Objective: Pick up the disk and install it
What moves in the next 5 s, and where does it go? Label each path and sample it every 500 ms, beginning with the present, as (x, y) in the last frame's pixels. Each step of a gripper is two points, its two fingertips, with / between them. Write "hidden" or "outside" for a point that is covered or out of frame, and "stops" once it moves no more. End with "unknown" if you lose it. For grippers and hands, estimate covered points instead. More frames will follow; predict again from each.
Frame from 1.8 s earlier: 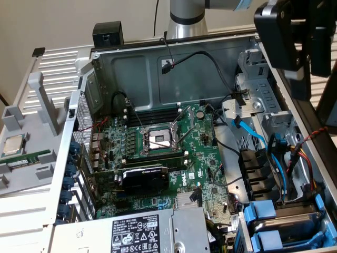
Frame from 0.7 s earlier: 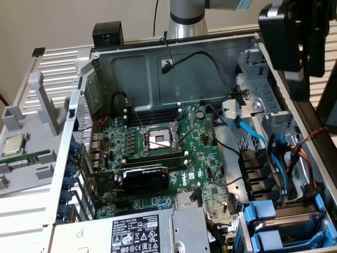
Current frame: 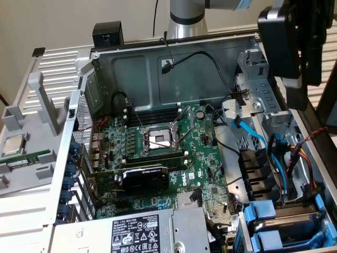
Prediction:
black two-finger gripper: (298, 108)/(304, 84) (304, 124)/(308, 97) (310, 137)/(311, 107) (315, 146)/(314, 114) (320, 156)/(318, 121) (325, 164)/(321, 127) (328, 165)/(323, 129) (332, 166)/(325, 130) (333, 165)/(326, 130) (334, 163)/(325, 129) (334, 162)/(324, 128)

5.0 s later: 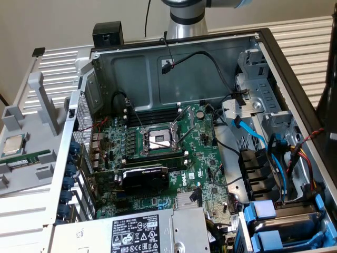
black two-finger gripper: (334, 162)/(324, 128) (332, 162)/(322, 128) (331, 162)/(320, 128) (330, 163)/(318, 128) (328, 164)/(316, 129) (326, 166)/(313, 130) (323, 166)/(309, 131) (320, 167)/(305, 132) (318, 168)/(302, 134) (317, 173)/(300, 138) (317, 180)/(299, 145)

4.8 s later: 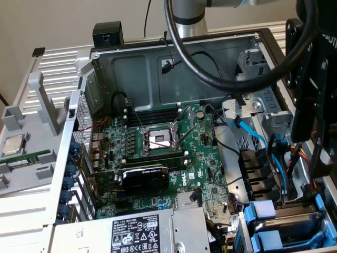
black two-finger gripper: (316, 177)/(299, 141) (318, 186)/(300, 149) (319, 193)/(300, 156) (318, 199)/(299, 162) (317, 204)/(298, 167) (316, 210)/(297, 172) (314, 214)/(295, 175) (313, 216)/(294, 176) (316, 212)/(294, 174) (318, 210)/(296, 173) (321, 211)/(299, 174)

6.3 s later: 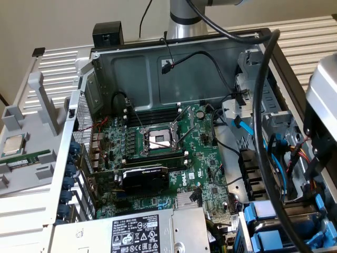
black two-finger gripper: (329, 216)/(306, 178) (325, 217)/(305, 178) (320, 218)/(302, 180) (319, 219)/(303, 183) (318, 219)/(304, 187) (317, 218)/(303, 186) (315, 217)/(301, 184) (311, 212)/(297, 182) (304, 205)/(291, 174) (298, 201)/(287, 168) (301, 205)/(290, 171)

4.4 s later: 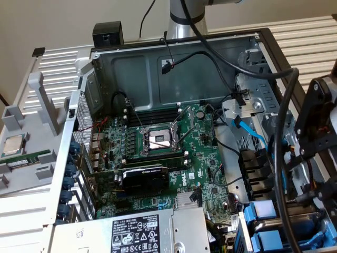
black two-finger gripper: (298, 200)/(286, 167) (300, 204)/(289, 170) (303, 207)/(292, 174) (306, 211)/(295, 177) (308, 213)/(298, 179) (311, 212)/(300, 179) (313, 212)/(302, 179) (312, 213)/(301, 180) (311, 214)/(300, 182) (311, 214)/(300, 183) (313, 213)/(301, 184)

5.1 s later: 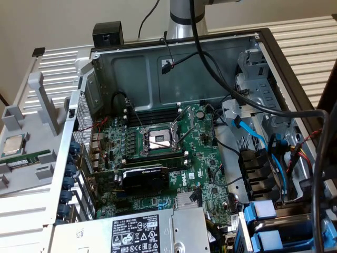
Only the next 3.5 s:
black two-finger gripper: (313, 213)/(302, 184) (310, 209)/(300, 184) (308, 204)/(299, 183) (305, 199)/(299, 182) (303, 195)/(299, 182) stops

